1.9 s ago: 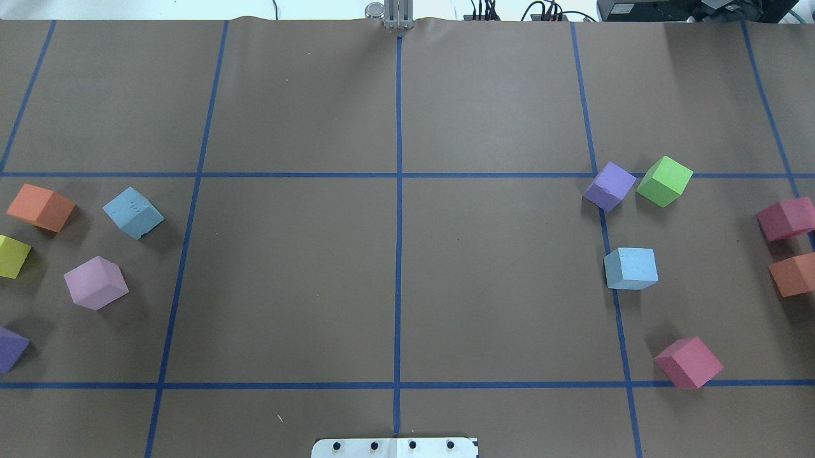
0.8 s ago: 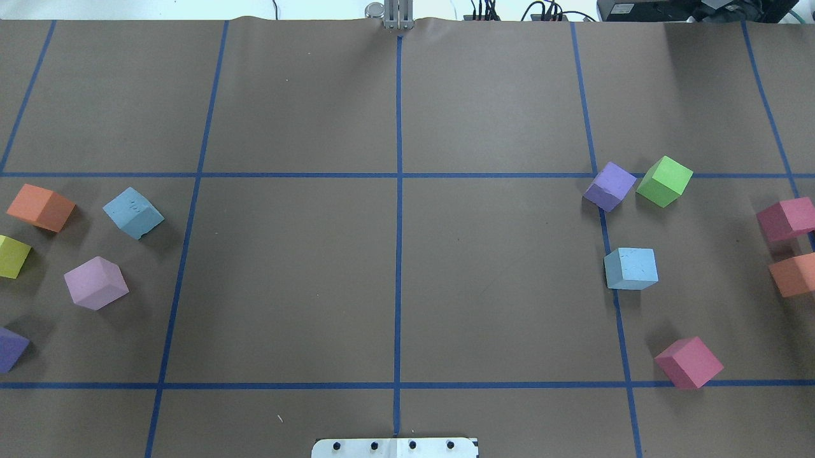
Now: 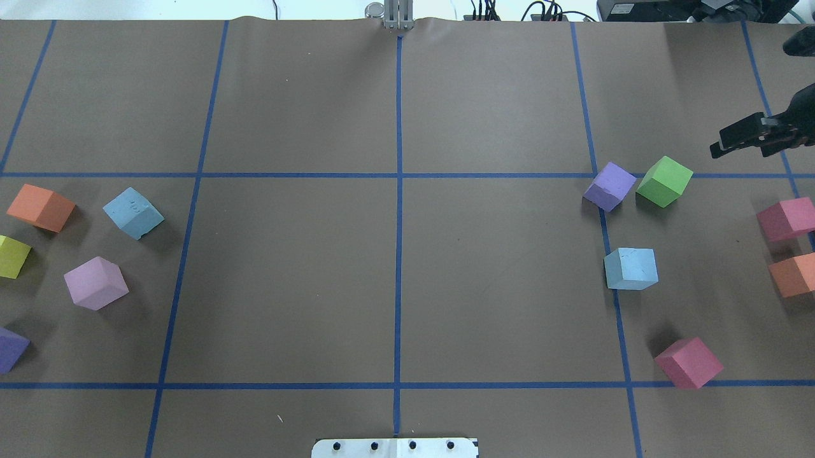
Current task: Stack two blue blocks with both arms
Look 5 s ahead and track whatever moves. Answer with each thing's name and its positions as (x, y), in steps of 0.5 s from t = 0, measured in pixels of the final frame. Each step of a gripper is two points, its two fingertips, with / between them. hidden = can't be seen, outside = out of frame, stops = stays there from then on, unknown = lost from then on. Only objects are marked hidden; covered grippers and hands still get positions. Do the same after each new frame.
robot's right gripper: (714, 153)/(761, 152) (662, 175)/(711, 174) (642, 200)/(691, 197) (632, 232)/(680, 228) (615, 248)/(663, 246) (613, 250)/(660, 248) (611, 251)/(658, 249) (605, 253)/(652, 250) (608, 257)/(655, 254) (605, 267)/(650, 263) (609, 270)/(642, 266)

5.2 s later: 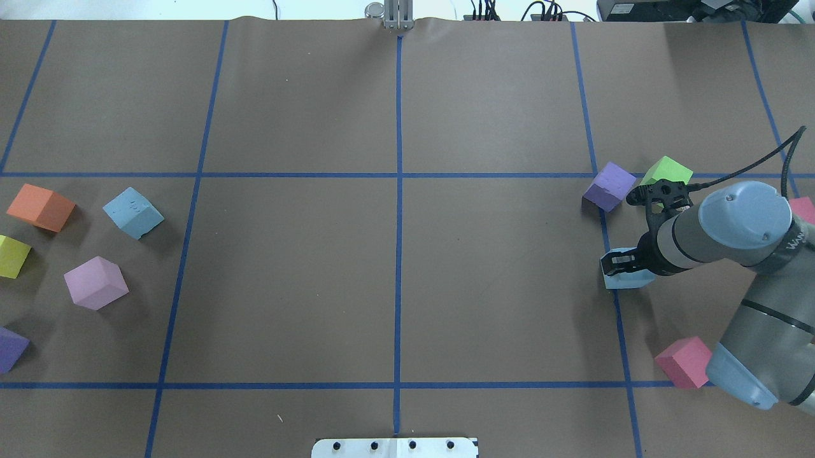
light blue block: (628, 268) (623, 266) (562, 252) (493, 237) (456, 235) (433, 239) (410, 242) (402, 245) stops
robot's right gripper: (609, 270)/(640, 267) (605, 259)/(635, 257) (542, 228)/(575, 227) (476, 229)/(510, 228) (424, 231)/(456, 229) (394, 234)/(425, 231) (388, 242)/(419, 239) (387, 247)/(418, 244) (374, 244)/(421, 240) (375, 220)/(425, 217) (440, 188)/(491, 189)

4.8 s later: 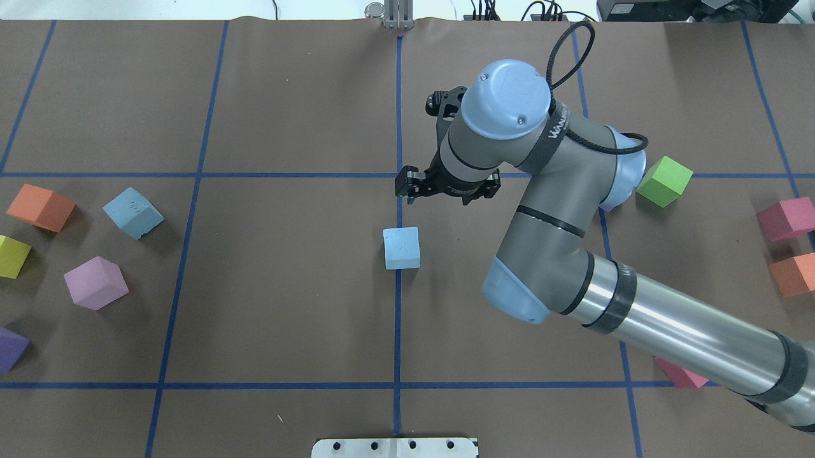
robot's left gripper: outside outside outside/(51, 150) (74, 153)/(122, 163) (111, 161)/(146, 186) (119, 177)/(152, 203) (115, 185)/(148, 211) (116, 186)/(149, 211) (118, 191)/(150, 216) (124, 202)/(157, 225) (127, 208)/(156, 228)
robot's right gripper: (412, 200)/(462, 200) (507, 162)/(561, 160) (602, 143)/(657, 136) (647, 141)/(701, 130) (665, 140)/(719, 130) stops

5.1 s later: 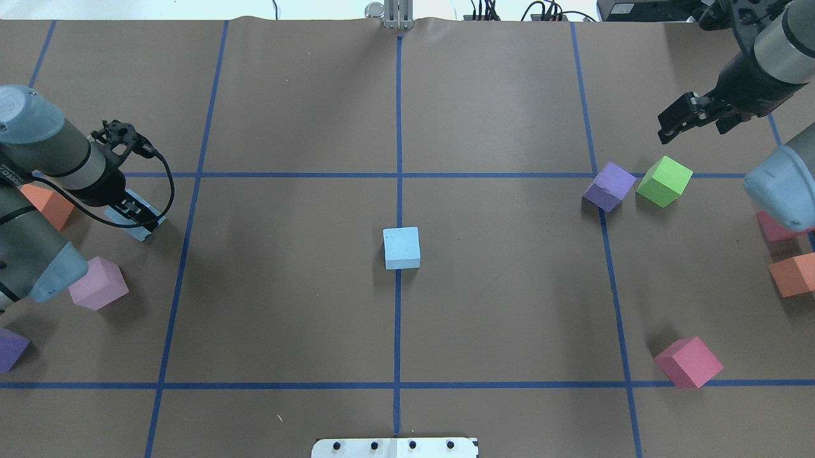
light blue block: (135, 215) (141, 217) (152, 212) (188, 193) (243, 182) (309, 188) (347, 198) (377, 208) (393, 218) (394, 223) (396, 228)
robot's left gripper: (128, 209)/(156, 228) (137, 214)/(158, 228) (146, 211)/(166, 224) (179, 188)/(207, 195) (232, 182)/(265, 180) (298, 190)/(332, 185) (345, 193)/(378, 185) (369, 214)/(402, 208) (378, 218)/(410, 213) (378, 225)/(410, 220) (382, 228)/(414, 224)

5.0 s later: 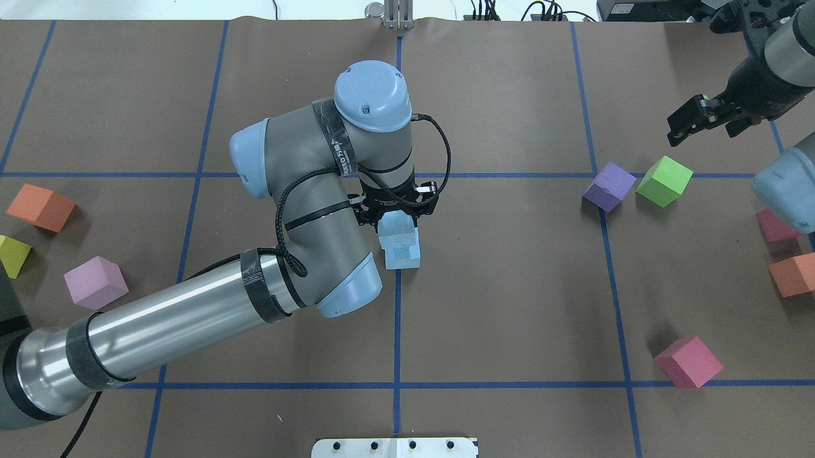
robot's left gripper: (382, 228)/(414, 224) (377, 223)/(417, 218) (374, 221)/(419, 215) (373, 220)/(424, 213) (337, 207)/(389, 206) (227, 152)/(281, 164) (91, 91)/(146, 109) outside/(32, 93) outside outside outside
robot's right gripper: (673, 142)/(727, 132) (672, 141)/(727, 132) (672, 141)/(726, 132) (672, 141)/(727, 132) (671, 140)/(725, 131) (673, 129)/(728, 120) (689, 113)/(747, 102) (741, 109)/(799, 102) (814, 119)/outside outside outside

